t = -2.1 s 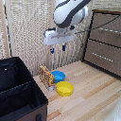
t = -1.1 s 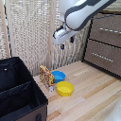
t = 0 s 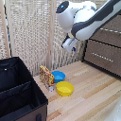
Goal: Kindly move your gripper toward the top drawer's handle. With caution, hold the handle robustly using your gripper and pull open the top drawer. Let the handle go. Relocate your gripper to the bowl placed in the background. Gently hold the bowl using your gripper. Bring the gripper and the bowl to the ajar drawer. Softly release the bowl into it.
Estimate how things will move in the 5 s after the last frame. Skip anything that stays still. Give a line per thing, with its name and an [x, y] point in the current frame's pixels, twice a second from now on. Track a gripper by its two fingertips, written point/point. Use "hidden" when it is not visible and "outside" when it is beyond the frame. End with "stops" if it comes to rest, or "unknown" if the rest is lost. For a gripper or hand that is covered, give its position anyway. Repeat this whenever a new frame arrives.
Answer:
brown fabric drawer with silver handle: [108, 30] [108, 30] [108, 30] [108, 30] [108, 30] [108, 30] [108, 30] [107, 30] [105, 32] [101, 35] [100, 35]
gripper: [81, 41]/[75, 49] [85, 39]/[79, 48] [88, 36]/[84, 47] [95, 32]/[91, 43] [106, 26]/[101, 37] [114, 26]/[109, 37] [114, 29]/[110, 37] [112, 30]/[111, 32] [103, 34]/[102, 35] [96, 38]/[95, 40] [95, 38]/[93, 46]

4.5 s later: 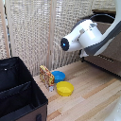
gripper: [96, 38]/[95, 40] [95, 38]/[93, 46] [92, 38]/[90, 49] [89, 41]/[86, 53] [86, 47]/[83, 59] [83, 52]/[80, 62] [81, 53]/[77, 63] [80, 54]/[75, 64] [80, 57]/[73, 65] [78, 60]/[70, 67] [75, 62]/[66, 67]

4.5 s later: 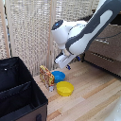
blue bowl: [58, 77] [58, 77] [58, 77] [58, 77] [58, 77] [58, 77] [58, 77] [59, 77] [61, 77] [60, 70] [59, 63]
gripper: [78, 60]/[70, 67] [75, 62]/[66, 67] [72, 61]/[62, 66] [69, 61]/[60, 65] [70, 64]/[61, 67] [73, 65]/[64, 67] [74, 75]/[65, 77] [74, 78]/[65, 80] [71, 79]/[68, 80] [67, 73]/[67, 73] [66, 64]/[66, 64]

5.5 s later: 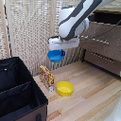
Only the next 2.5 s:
blue bowl: [55, 56] [55, 46] [59, 30] [70, 22] [80, 14] [90, 5]
gripper: [64, 55]/[63, 56] [63, 46]/[63, 46] [67, 31]/[67, 31] [72, 15]/[72, 15] [85, 5]/[85, 5] [100, 2]/[100, 3]

